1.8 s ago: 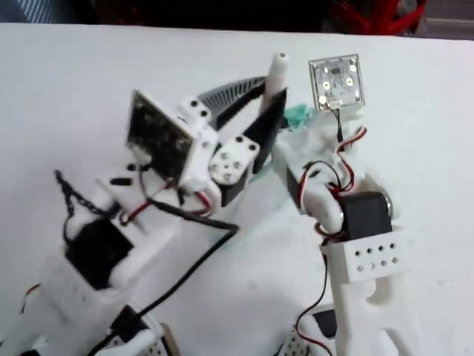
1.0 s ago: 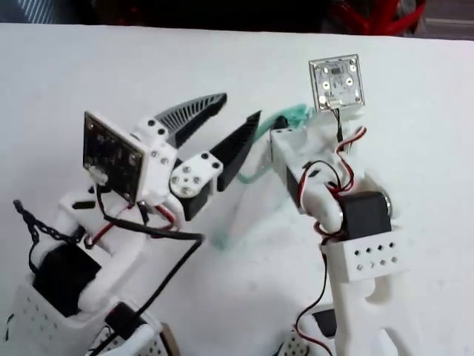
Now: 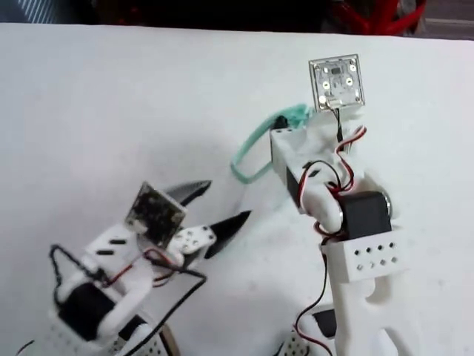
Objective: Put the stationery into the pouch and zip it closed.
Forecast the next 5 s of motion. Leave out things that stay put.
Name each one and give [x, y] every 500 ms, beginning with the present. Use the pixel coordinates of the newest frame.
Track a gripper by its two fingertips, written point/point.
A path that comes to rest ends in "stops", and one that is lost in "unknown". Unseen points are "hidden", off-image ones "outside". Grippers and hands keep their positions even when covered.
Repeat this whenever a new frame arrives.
clear pouch with teal trim: [264, 176] [262, 174] [259, 173] [253, 168] [250, 165] [250, 165] [250, 165] [249, 164] [249, 164] [255, 170] [263, 181]
white pen: [241, 195] [240, 192] [239, 188] [238, 180] [238, 176] [238, 176] [238, 176] [237, 175] [237, 175] hidden hidden
orange pencil: hidden hidden [250, 194] [249, 185] [248, 178] [248, 178] [248, 178] [247, 177] [246, 178] hidden hidden
left gripper: [212, 181]/[252, 211] [221, 162]/[260, 184] [230, 157]/[254, 170] [229, 156]/[244, 162] [226, 155]/[240, 159] [226, 155]/[240, 159] [226, 155]/[240, 159] [225, 154]/[239, 158] [225, 154]/[239, 158] [230, 164]/[244, 168] [238, 178]/[251, 184]
right gripper: [281, 116]/[287, 119] [281, 114]/[287, 117] [279, 119]/[286, 121] [313, 110]/[339, 112] [324, 116]/[360, 115] [304, 141]/[337, 135] [290, 146]/[317, 140] [281, 142]/[302, 136] [310, 112]/[323, 108] [321, 103]/[335, 102] [304, 122]/[324, 121]

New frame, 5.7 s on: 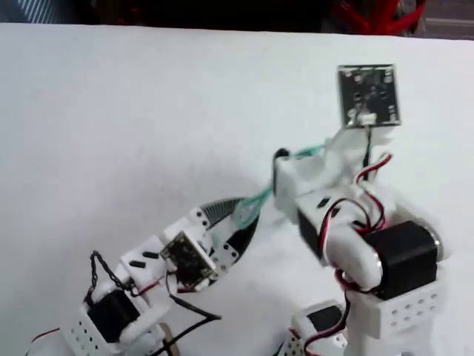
clear pouch with teal trim: [276, 197] [268, 187] [263, 177] [269, 156] [247, 182] [249, 184] [251, 186] [252, 187] [247, 186] [243, 186] [233, 186]
left gripper: [248, 198]/[261, 207] [242, 191]/[255, 201] [238, 185]/[250, 197] [212, 189]/[252, 219] [210, 177]/[244, 207] [212, 184]/[245, 218] [215, 190]/[246, 228] [215, 194]/[247, 233] [206, 182]/[242, 218] [198, 171]/[238, 202] [196, 170]/[232, 194]
right gripper: [281, 149]/[310, 148] [254, 160]/[282, 153] [245, 166]/[262, 156] [263, 155]/[273, 148] [270, 175]/[271, 165] [272, 176]/[274, 166] [275, 178]/[277, 167] [277, 179]/[278, 168] [271, 180]/[272, 168] [266, 182]/[267, 168] [263, 180]/[264, 165]

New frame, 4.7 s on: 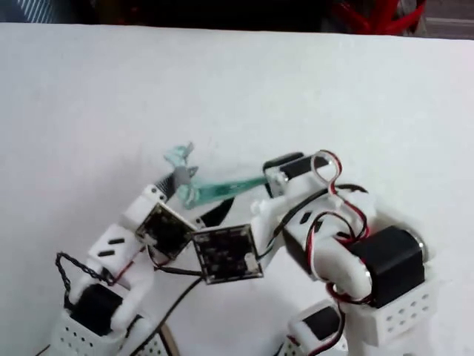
clear pouch with teal trim: [241, 185] [228, 186] [215, 187] [209, 187] [214, 188] [218, 188] [220, 191] [222, 197] [226, 206] [228, 206] [230, 205]
left gripper: [194, 167]/[236, 196] [198, 172]/[230, 193] [202, 177]/[224, 191] [207, 180]/[221, 190] [214, 182]/[225, 192] [221, 185]/[229, 194] [226, 189]/[233, 198] [231, 196]/[238, 205] [236, 204]/[244, 213] stops
right gripper: [264, 182]/[264, 168] [262, 178]/[263, 163] [260, 173]/[262, 158] [264, 166]/[272, 149] [276, 156]/[299, 133] [287, 146]/[326, 117] [271, 153]/[309, 118] [242, 176]/[269, 136] [242, 198]/[260, 159] [239, 201]/[258, 156] [241, 199]/[263, 147]

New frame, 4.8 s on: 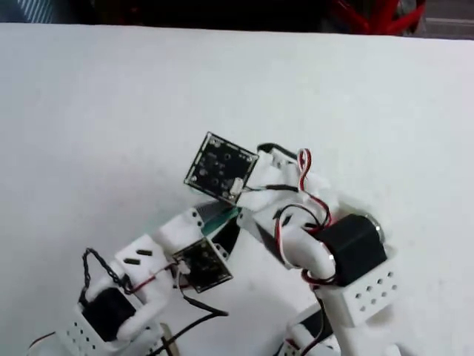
left gripper: [236, 202]/[243, 211] [238, 202]/[244, 212] [239, 202]/[245, 212] [241, 202]/[245, 212] [241, 202]/[245, 212] [241, 202]/[245, 212] [241, 202]/[245, 212] [240, 201]/[245, 211] [238, 197]/[245, 210] [236, 189]/[247, 207] [233, 180]/[249, 204]
right gripper: [237, 202]/[258, 148] [247, 195]/[270, 147] [257, 188]/[283, 147] [271, 183]/[300, 147] [295, 178]/[327, 152] [281, 169]/[316, 157] [281, 167]/[310, 158] [287, 166]/[307, 158] [283, 168]/[297, 161] [262, 173]/[275, 168] [240, 179]/[253, 175]

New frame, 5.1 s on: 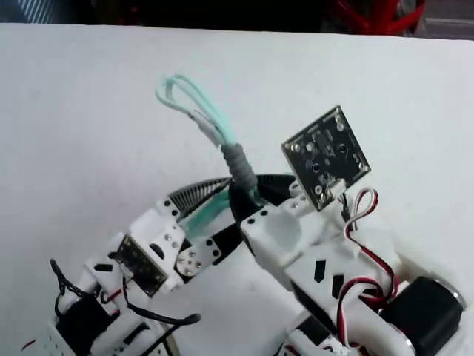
clear pouch with teal trim: [222, 213] [229, 205] [235, 199] [237, 197] [240, 196] [242, 196] [244, 195] [244, 195] [245, 194] [247, 197] [207, 173]
white pen: hidden hidden hidden hidden [256, 200] [258, 199] [261, 197] [261, 197] [262, 197] [265, 197] [230, 160]
left gripper: [233, 178]/[250, 204] [233, 181]/[245, 199] [234, 183]/[242, 194] [234, 184]/[243, 194] [234, 184]/[244, 194] [234, 185]/[244, 195] [234, 186]/[244, 196] [235, 186]/[244, 196] [236, 185]/[245, 195] [236, 186]/[245, 196] [191, 148]/[206, 151]
right gripper: [236, 180]/[249, 177] [245, 165]/[257, 163] [254, 151]/[267, 149] [266, 138]/[279, 137] [278, 126]/[291, 124] [299, 115]/[312, 114] [326, 104]/[338, 104] [331, 96]/[343, 96] [334, 91]/[346, 93] [347, 110]/[382, 113] [355, 154]/[395, 157]

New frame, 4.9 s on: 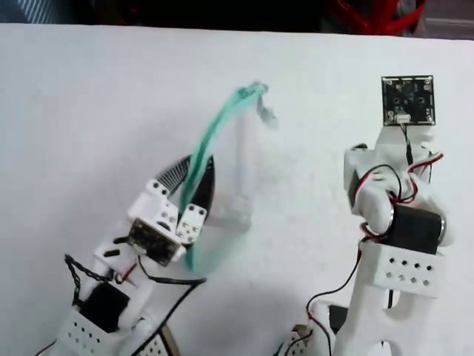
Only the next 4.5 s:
clear pouch with teal trim: [216, 178] [171, 152] [179, 96] [220, 143] [231, 167] [233, 185] [234, 196] stops
white pen: [242, 165] [184, 141] hidden hidden hidden hidden [252, 171] stops
orange pencil: [212, 221] hidden hidden hidden hidden hidden [225, 188] stops
left gripper: [197, 154]/[213, 155] [166, 125]/[178, 135] [189, 53]/[198, 65] [261, 108]/[271, 121] [246, 122]/[257, 134] [210, 126]/[222, 137] [169, 145]/[171, 163] [137, 183]/[133, 206] [130, 203]/[143, 217] [126, 208]/[141, 217]
right gripper: [361, 145]/[403, 148] [331, 189]/[361, 194] [325, 193]/[354, 197] [325, 182]/[354, 190] [331, 179]/[358, 188] [339, 179]/[364, 188] [339, 181]/[364, 189] [314, 198]/[340, 195] [275, 231]/[294, 216] [259, 254]/[273, 234]

